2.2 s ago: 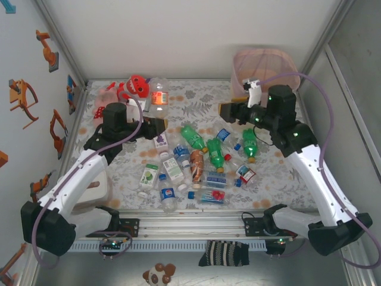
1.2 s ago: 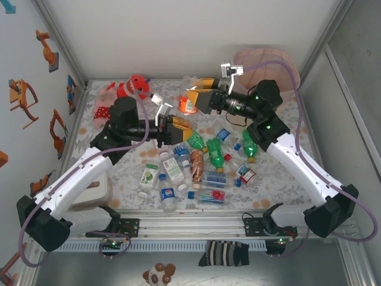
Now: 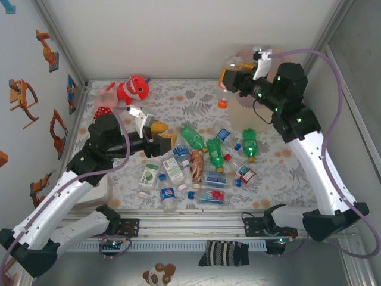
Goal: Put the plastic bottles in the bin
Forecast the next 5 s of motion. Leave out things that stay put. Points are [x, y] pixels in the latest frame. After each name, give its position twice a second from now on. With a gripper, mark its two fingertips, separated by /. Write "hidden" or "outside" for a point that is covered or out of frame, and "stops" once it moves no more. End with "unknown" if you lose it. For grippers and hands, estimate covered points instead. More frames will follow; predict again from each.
clear bottle with orange label: [229, 80] [257, 58] hidden hidden hidden hidden hidden hidden hidden hidden hidden
robot's left gripper: [168, 127]/[176, 138] [163, 130]/[172, 140] [161, 130]/[170, 139] [158, 131]/[168, 139] [155, 135]/[166, 140] [150, 147]/[161, 150] [139, 167]/[152, 168] [136, 179]/[153, 178] [136, 180]/[156, 180] [138, 179]/[155, 179] [139, 178]/[155, 178]
robot's right gripper: [223, 70]/[235, 67] [252, 43]/[266, 43] [241, 72]/[252, 73] [233, 94]/[243, 95] [233, 96]/[246, 98] [242, 73]/[257, 75] [248, 71]/[264, 72] [247, 88]/[262, 90] [248, 92]/[264, 93] [248, 95]/[263, 96] [248, 96]/[264, 97]

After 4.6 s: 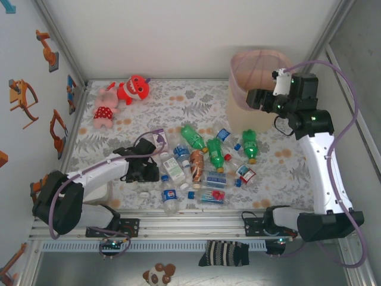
square bottle with green fruit label: [147, 179] [147, 180] [147, 180] [149, 164] [168, 135] [184, 118] [189, 115] [192, 121] [195, 128] [208, 121] [234, 94]
robot's left gripper: [137, 178]/[154, 178] [141, 179]/[156, 179] [141, 182]/[154, 183] [142, 167]/[156, 168] [165, 135]/[176, 141] [186, 116]/[191, 128] [190, 117]/[194, 131] [202, 134]/[201, 150] [201, 134]/[200, 153] [199, 128]/[200, 151] [177, 120]/[188, 140]
robot's right gripper: [248, 95]/[264, 96] [248, 96]/[263, 97] [247, 97]/[262, 98] [238, 100]/[252, 100] [219, 100]/[229, 98] [209, 102]/[215, 91] [199, 111]/[203, 93] [199, 133]/[200, 113] [198, 144]/[197, 124] [196, 137]/[197, 121] [214, 89]/[226, 80]

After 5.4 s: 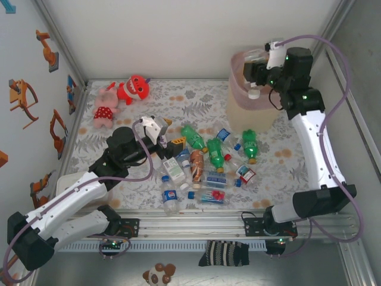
square bottle with green fruit label: [255, 73] [262, 75] [260, 84] hidden hidden hidden hidden hidden hidden hidden hidden
square bottle with purple grape label: [160, 141] [160, 141] [160, 141] [160, 141] [160, 141] [160, 141] [160, 141] [160, 141] [155, 142] [149, 142] [146, 148]
robot's left gripper: [172, 123]/[185, 139] [167, 121]/[181, 135] [165, 122]/[180, 132] [165, 125]/[179, 134] [158, 126]/[173, 131] [154, 133]/[170, 133] [149, 145]/[166, 142] [146, 138]/[162, 134] [151, 135]/[166, 132] [144, 136]/[156, 134] [140, 146]/[155, 144]
robot's right gripper: [246, 64]/[261, 62] [260, 61]/[275, 61] [253, 85]/[265, 86] [248, 96]/[261, 97] [253, 83]/[269, 84] [257, 75]/[275, 76] [258, 87]/[276, 89] [258, 93]/[276, 94] [259, 93]/[277, 95] stops

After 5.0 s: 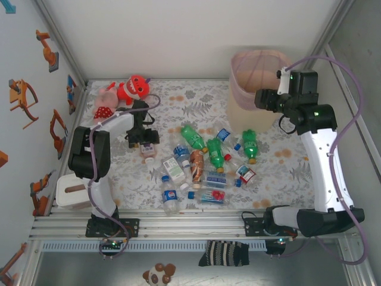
square bottle with purple grape label: [146, 148] [146, 148] [149, 140] [152, 130] [157, 123] [165, 127] [173, 132] [176, 137] [174, 139] [174, 137] [177, 132]
robot's left gripper: [140, 146]/[155, 144] [142, 152]/[157, 151] [142, 146]/[155, 145] [146, 136]/[158, 136] [155, 128]/[164, 133] [165, 127]/[168, 139] [177, 134]/[177, 149] [182, 140]/[180, 157] [180, 142]/[178, 160] [180, 139]/[178, 157] [176, 133]/[178, 154]
robot's right gripper: [259, 96]/[277, 97] [260, 96]/[279, 98] [256, 97]/[274, 98] [241, 99]/[258, 98] [208, 110]/[220, 104] [176, 126]/[184, 113] [172, 128]/[178, 112] [176, 130]/[183, 112] [176, 141]/[179, 122] [175, 142]/[177, 125] [177, 135]/[181, 121]

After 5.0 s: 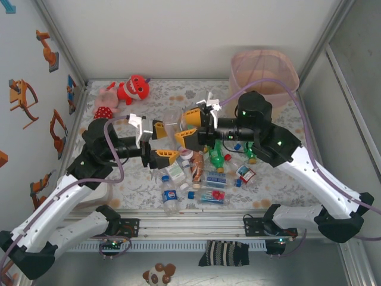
square bottle with purple grape label: [177, 132] [236, 80] [269, 70] [274, 76] [273, 82] hidden [267, 94] hidden hidden hidden hidden
robot's left gripper: [176, 133]/[178, 154] [165, 130]/[172, 149] [161, 129]/[170, 147] [162, 130]/[171, 147] [162, 130]/[171, 147] [159, 131]/[170, 145] [149, 135]/[163, 142] [144, 162]/[158, 161] [147, 187]/[164, 184] [156, 198]/[174, 196] [159, 200]/[176, 198]
robot's right gripper: [177, 135]/[181, 121] [233, 70]/[247, 66] [263, 60]/[279, 58] [267, 76]/[281, 73] [264, 88]/[277, 85] [261, 87]/[277, 85] [268, 71]/[288, 70] [261, 87]/[280, 87] [258, 95]/[278, 96] stops

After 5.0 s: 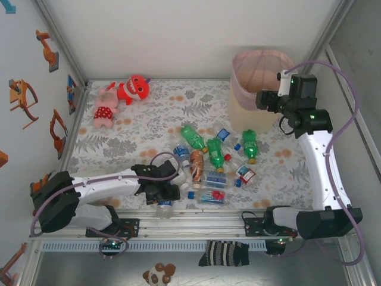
clear Pepsi bottle with blue cap: [165, 199] [163, 198] [158, 179] [177, 154] [195, 142] [200, 140] [200, 140] [207, 127] [246, 71] stops
robot's left gripper: [159, 200]/[176, 198] [159, 199]/[170, 198] [153, 181]/[164, 180] [175, 151]/[183, 155] [197, 137]/[200, 144] [201, 138]/[201, 147] [201, 138]/[201, 147] [194, 130]/[197, 147] [186, 133]/[191, 149] [182, 135]/[188, 150] [179, 139]/[185, 153]
robot's right gripper: [260, 96]/[280, 96] [261, 96]/[281, 97] [251, 100]/[269, 100] [222, 108]/[236, 103] [207, 120]/[215, 109] [198, 124]/[202, 114] [196, 123]/[198, 118] [204, 108]/[208, 103] [254, 52]/[260, 53] [277, 38]/[282, 42] [261, 54]/[265, 58]

